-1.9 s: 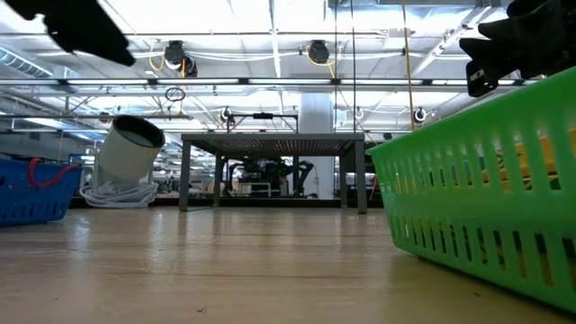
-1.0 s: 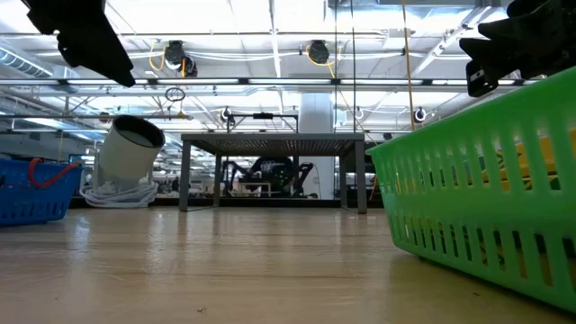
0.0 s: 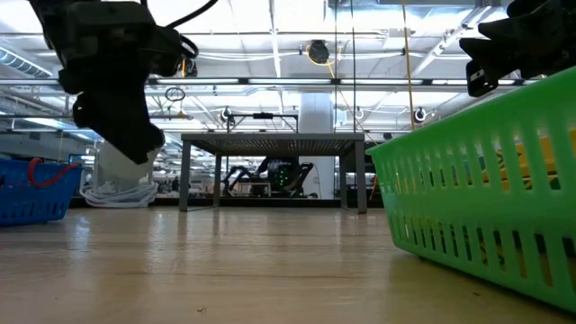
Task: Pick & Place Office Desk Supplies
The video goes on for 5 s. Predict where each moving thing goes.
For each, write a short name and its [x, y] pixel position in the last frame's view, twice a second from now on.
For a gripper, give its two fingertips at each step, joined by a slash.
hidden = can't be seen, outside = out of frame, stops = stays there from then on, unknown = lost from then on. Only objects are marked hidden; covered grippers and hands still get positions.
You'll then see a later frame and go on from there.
blue plastic basket: [20, 192] [20, 192] [20, 192] [20, 192] [20, 192] [20, 192] [20, 192] [28, 192] [48, 130] [89, 61] [156, 39]
robot's left gripper: [149, 162]/[156, 150] [105, 169]/[114, 163] [85, 173]/[94, 167] [58, 146]/[67, 134] outside outside outside outside [41, 165]/[41, 165] [97, 53]/[97, 53] [190, 46]/[190, 46]

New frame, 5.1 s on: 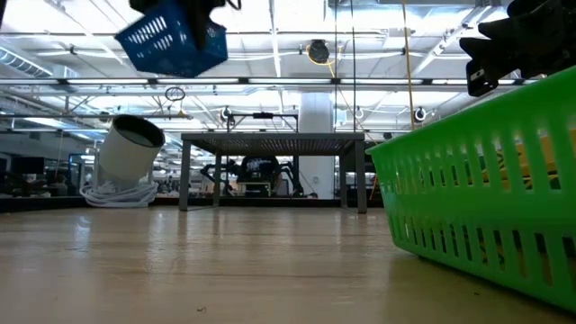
blue plastic basket: [172, 40] [200, 74] [220, 107] [220, 110] [222, 114] [224, 118] stops
robot's left gripper: [198, 53]/[198, 53] [226, 84]/[226, 84] [247, 113]/[247, 113] [248, 120]/[248, 120] [246, 120]/[253, 118] [244, 120]/[256, 117] [243, 113]/[258, 108] [259, 68]/[274, 58] [315, 12]/outside outside outside

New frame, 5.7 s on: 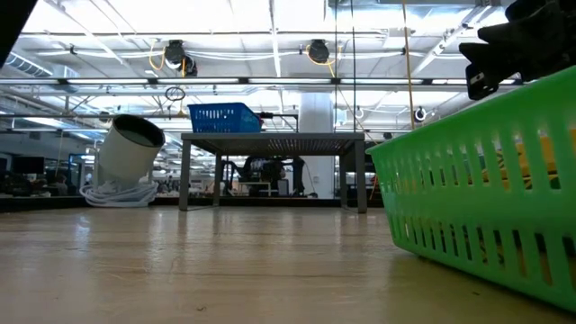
green plastic basket: [517, 193] [517, 193] [517, 193] [517, 193] [516, 193] [515, 193] [512, 193] [499, 193] [481, 196] [417, 161] [346, 91]
robot's left gripper: outside outside outside [435, 48]/[386, 51] [416, 109]/[365, 117] [431, 136]/[376, 149] [427, 184]/[374, 202] [404, 199]/[387, 205] [369, 207]/[368, 208] [314, 169]/[314, 170] [293, 92]/[293, 92]
robot's right gripper: [474, 43]/[459, 55] [473, 50]/[458, 62] [471, 54]/[457, 66] [470, 59]/[456, 70] stops

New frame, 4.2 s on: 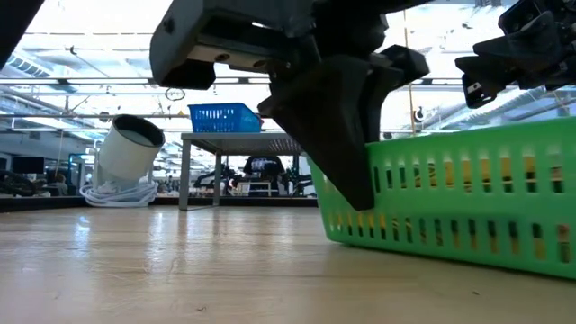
green plastic basket: [473, 197] [386, 134] [326, 73] [300, 59] [301, 55] [295, 67] [282, 81] [287, 97] [286, 104] [281, 109] [278, 113]
robot's left gripper: [352, 206]/[351, 206] [298, 146]/[298, 146] [293, 64]/[293, 64] [302, 37]/[302, 37] [313, 28]/[313, 28] [326, 52]/[326, 52] [309, 71]/[309, 70] [315, 85]/[315, 85] [312, 88]/[313, 88] [306, 89]/[307, 89] [301, 89]/[309, 87]

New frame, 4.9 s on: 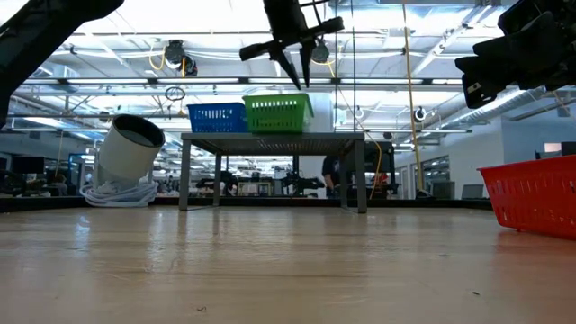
robot's left gripper: [302, 89]/[309, 87] [308, 86]/[316, 83] [353, 57]/[361, 52] [367, 14]/[373, 5] outside outside [168, 9]/[162, 1] [139, 39]/[132, 32] [138, 65]/[132, 58] stops

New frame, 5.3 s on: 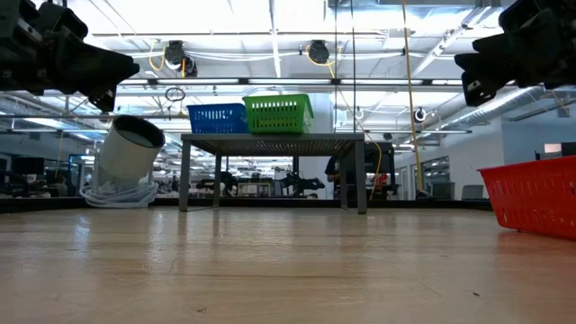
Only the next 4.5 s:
robot's right gripper: [470, 55]/[455, 66] [462, 35]/[449, 50] [417, 73]/[418, 79] [431, 92]/[439, 95] [464, 106]/[478, 107] [569, 85]/outside outside outside outside outside

